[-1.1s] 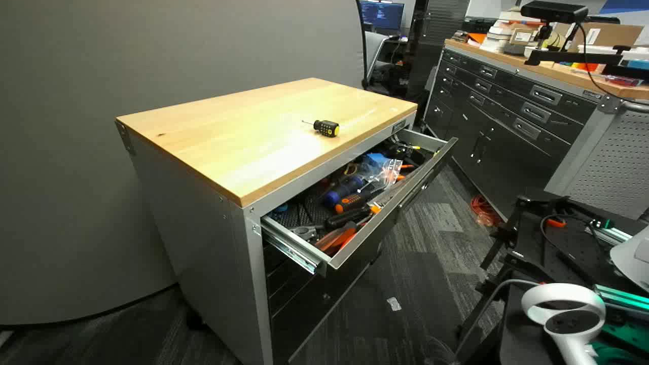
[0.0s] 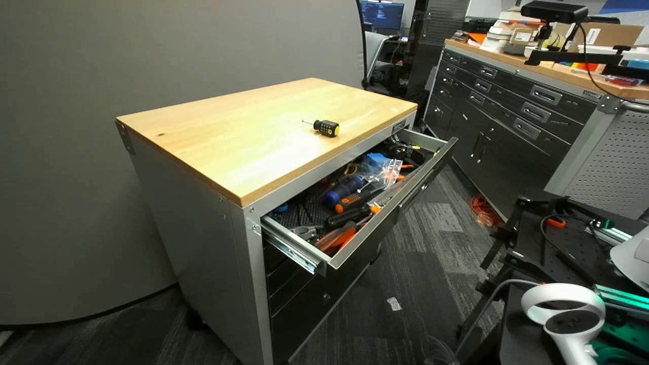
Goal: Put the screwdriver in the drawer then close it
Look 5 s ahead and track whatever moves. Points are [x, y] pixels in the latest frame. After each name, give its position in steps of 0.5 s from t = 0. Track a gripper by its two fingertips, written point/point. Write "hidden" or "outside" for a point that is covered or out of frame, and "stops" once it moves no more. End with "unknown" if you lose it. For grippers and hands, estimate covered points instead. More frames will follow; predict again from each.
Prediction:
stubby black and yellow screwdriver: [323, 128] [323, 128] [323, 128] [323, 128] [323, 128] [323, 128] [323, 128] [323, 128] [323, 127] [324, 127] [347, 131]
gripper: outside outside outside [425, 37]/[408, 38] [386, 48]/[366, 59] [376, 56]/[356, 69] [349, 77]/[331, 92] [346, 99]/[331, 117] [337, 113]/[323, 133] [328, 123]/[322, 133] [350, 130]/[344, 138]

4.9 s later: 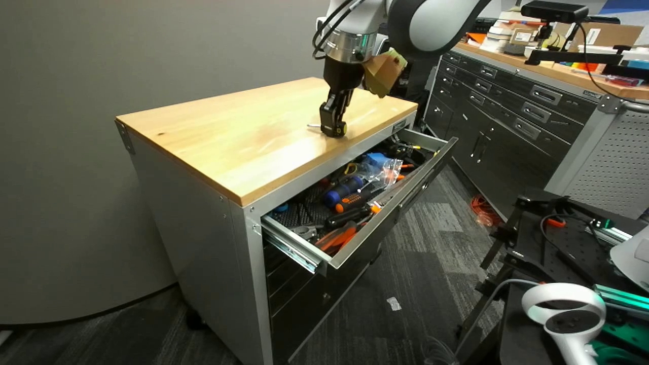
stubby black and yellow screwdriver: [331, 128] [388, 141] [384, 151] [382, 178] [382, 178] [382, 178] hidden hidden hidden hidden hidden
black metal tool drawer: [361, 202] [361, 202] [361, 202] [361, 202] [361, 202] [359, 201] [349, 199] [339, 197] [333, 194] stops
gripper: [336, 127]/[330, 135] [395, 139]/[389, 148] [389, 149]/[383, 160] [397, 161]/[384, 185] [459, 191]/[453, 219] [437, 209]/[434, 220] [392, 210]/[392, 210] [353, 205]/[353, 205] [342, 192]/[339, 196] [382, 171]/[370, 193] [393, 113]/[375, 137]

